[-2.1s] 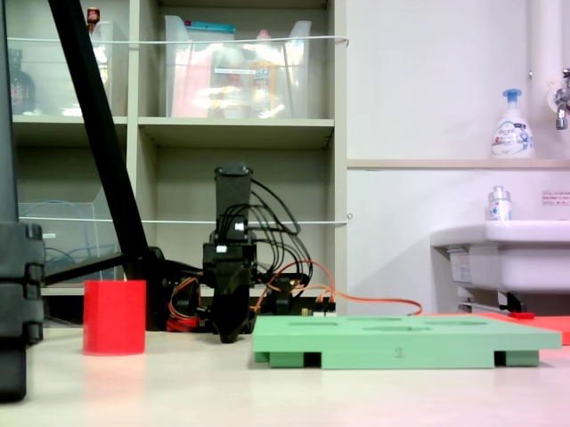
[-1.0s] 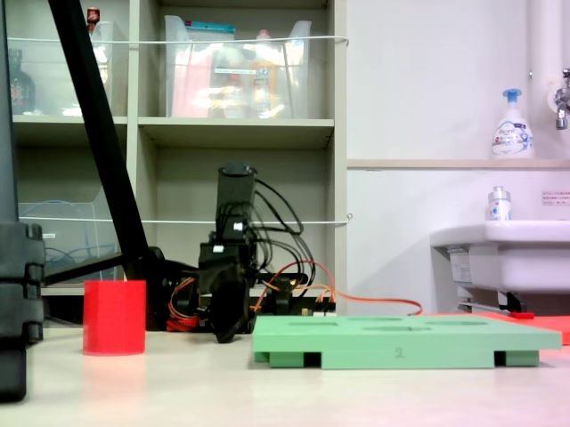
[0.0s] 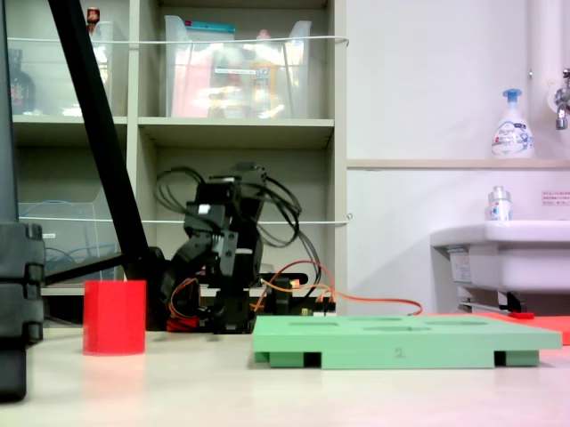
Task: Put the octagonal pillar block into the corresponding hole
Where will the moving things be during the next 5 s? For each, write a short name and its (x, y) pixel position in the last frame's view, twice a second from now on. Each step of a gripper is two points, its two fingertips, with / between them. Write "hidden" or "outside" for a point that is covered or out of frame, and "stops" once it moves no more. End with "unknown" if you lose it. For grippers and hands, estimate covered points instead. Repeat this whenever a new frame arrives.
red octagonal pillar block: (114, 318) (114, 318) (114, 318) (114, 318) (114, 318) (116, 316) (126, 306) (135, 296) (203, 259) (322, 257) (403, 272)
gripper: (204, 329)/(218, 320) (195, 266)/(221, 256) (187, 259)/(212, 255) (173, 271)/(189, 275) (166, 283)/(175, 296) (165, 293)/(169, 313) (168, 293)/(172, 312) (174, 280)/(181, 293) (198, 250)/(230, 247) (292, 245)/(356, 241) (341, 270)/(402, 269)

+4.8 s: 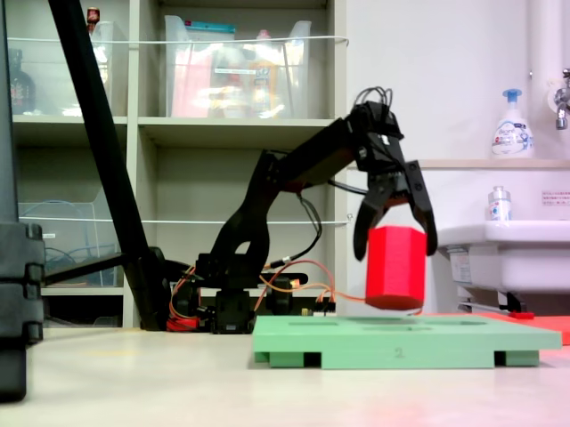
red octagonal pillar block: (395, 268) (414, 279) (439, 278) (450, 285) (452, 292) (453, 307) (453, 317) stops
gripper: (334, 266)/(396, 263) (352, 276)/(412, 274) (379, 284)/(437, 278) (388, 291)/(444, 284) (387, 304)/(445, 297) (382, 308)/(446, 300) (358, 267)/(440, 257) (253, 155)/(310, 102) (222, 218)/(236, 175) (233, 374)/(236, 337) (233, 381)/(235, 353)

